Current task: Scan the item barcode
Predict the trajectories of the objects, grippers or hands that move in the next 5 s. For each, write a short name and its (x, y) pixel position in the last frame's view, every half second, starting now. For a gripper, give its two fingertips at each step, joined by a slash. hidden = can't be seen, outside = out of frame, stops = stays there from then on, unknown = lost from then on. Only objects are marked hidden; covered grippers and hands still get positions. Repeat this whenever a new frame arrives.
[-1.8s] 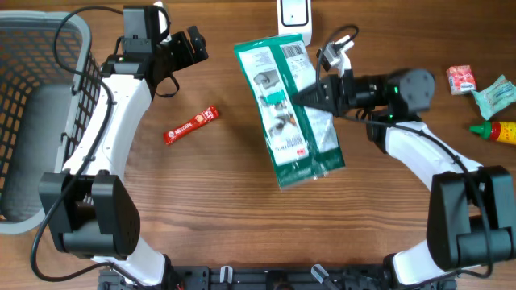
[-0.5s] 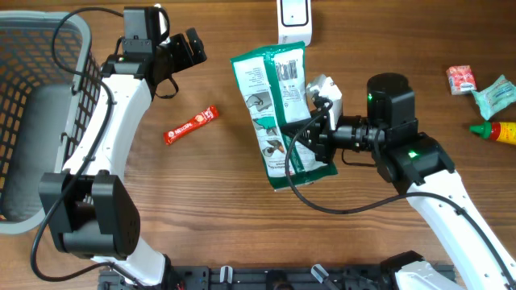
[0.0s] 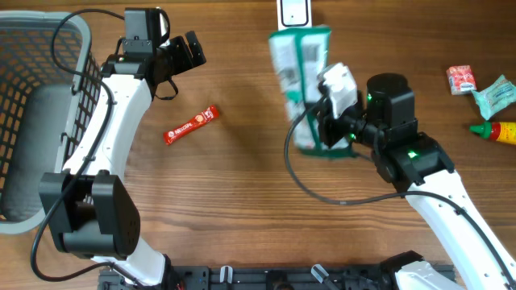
green and white glove packet: (311, 91) (362, 28) (348, 26) (335, 23) (328, 24) (327, 26) (363, 21) (448, 26) (497, 47) hidden hidden
robot's right gripper: (308, 101)/(309, 101) (358, 43)/(359, 43) (347, 33)/(347, 33) (330, 21)/(330, 21) (322, 31)/(322, 30) (322, 40)/(323, 40) (336, 30)/(336, 30) (467, 2)/(467, 2) outside outside outside

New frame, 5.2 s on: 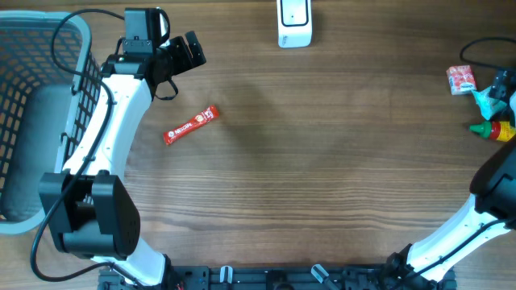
red Nescafe stick sachet: (191, 125) (191, 125) (191, 125) (191, 125) (191, 125) (191, 125) (191, 126) (191, 126) (192, 122) (237, 101) (277, 98)
robot's left gripper: (164, 63)/(200, 49) (164, 63)/(200, 49) (164, 63)/(200, 49) (164, 86)/(201, 76) (165, 101)/(202, 104) (171, 114)/(204, 125) (176, 121)/(203, 130) (181, 127)/(198, 133) (190, 130)/(190, 130) (229, 88)/(229, 88) (294, 123)/(294, 124)
robot's right gripper: (511, 86)/outside (434, 48)/(459, 72) (330, 53)/(348, 79) (328, 56)/(345, 85) (330, 58)/(348, 87) (331, 59)/(350, 88) (332, 60)/(350, 88) (332, 61)/(350, 90) (332, 63)/(350, 92) (341, 70)/(359, 101) (362, 76)/(378, 109)

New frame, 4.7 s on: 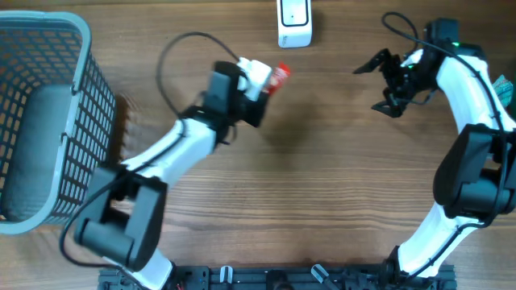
red Nescafe stick sachet: (267, 89) (284, 103) (302, 117) (312, 126) (312, 126) (312, 126) (312, 126) (310, 125) (304, 94) (302, 78) (306, 68)
robot's left gripper: (269, 98)/(269, 98) (300, 122)/(307, 129) (275, 86)/(307, 107) (226, 62)/(263, 77) (221, 65)/(258, 80) (198, 71)/(236, 83) (196, 76)/(233, 88) stops
robot's right gripper: (357, 73)/(373, 106) (362, 76)/(378, 110) (354, 74)/(367, 109) (309, 95)/(323, 119) (304, 106)/(314, 126) (299, 121)/(309, 135) (298, 122)/(306, 133) (298, 132)/(298, 132) (295, 98)/(296, 98) (295, 93)/(295, 92) (295, 82)/(294, 81)

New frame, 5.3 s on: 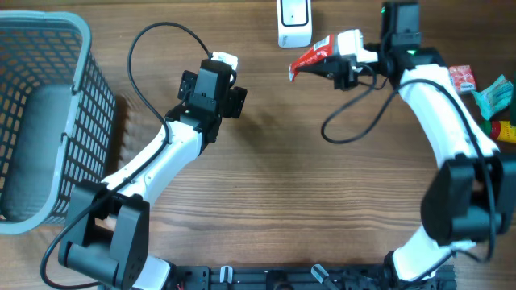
red Nescafe stick sachet: (313, 56) (318, 50) (317, 67) (313, 103) (310, 110) (300, 84) (272, 97) (277, 96) (277, 96) (278, 96) (280, 99)
robot's right gripper: (298, 66)/(298, 66) (301, 49)/(301, 48) (302, 47)/(302, 47) (295, 109)/(295, 108) (291, 106)/(291, 105) (289, 89)/(289, 88) (290, 75)/(291, 75) (278, 70)/(299, 77) (267, 91)/(289, 91) (272, 104)/(287, 103) (285, 106)/(286, 106)

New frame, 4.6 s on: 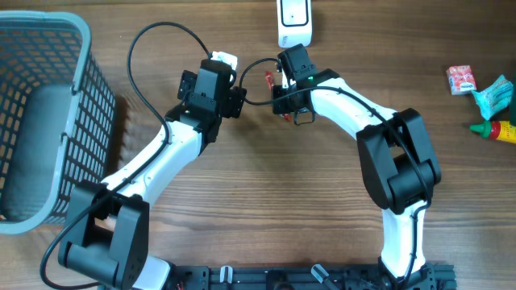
red Nescafe stick sachet: (278, 96) (281, 100) (283, 105) (297, 92) (299, 97) (296, 67) (294, 37) (294, 20) (301, 26) (352, 37) (431, 73)
robot's right gripper: (275, 105)/(286, 104) (285, 106)/(286, 106) (284, 115)/(284, 115) (295, 99)/(295, 100) (298, 105)/(298, 105) (292, 80)/(293, 80) (292, 44)/(292, 44) (289, 39)/(290, 39) (292, 38)/(292, 38) (349, 38)/(350, 38) (446, 79)/(447, 79)

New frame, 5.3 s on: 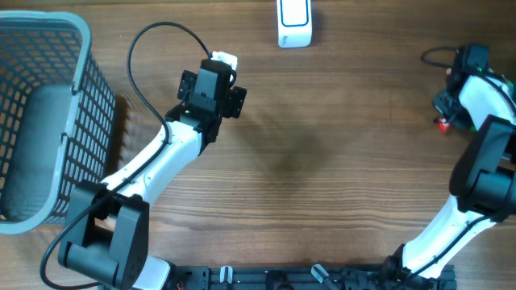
red Nescafe stick sachet: (458, 109) (472, 120) (472, 120) (472, 120) hidden hidden (472, 120) stops
robot's right gripper: (457, 119)/(458, 119) (438, 77)/(462, 106) (374, 22)/(409, 47) (361, 64)/(402, 84) (365, 70)/(414, 78) (397, 62)/(449, 71) (406, 117)/(453, 120) (410, 138)/(451, 144) (399, 141)/(436, 147) (395, 144)/(430, 151) (395, 144)/(431, 151)

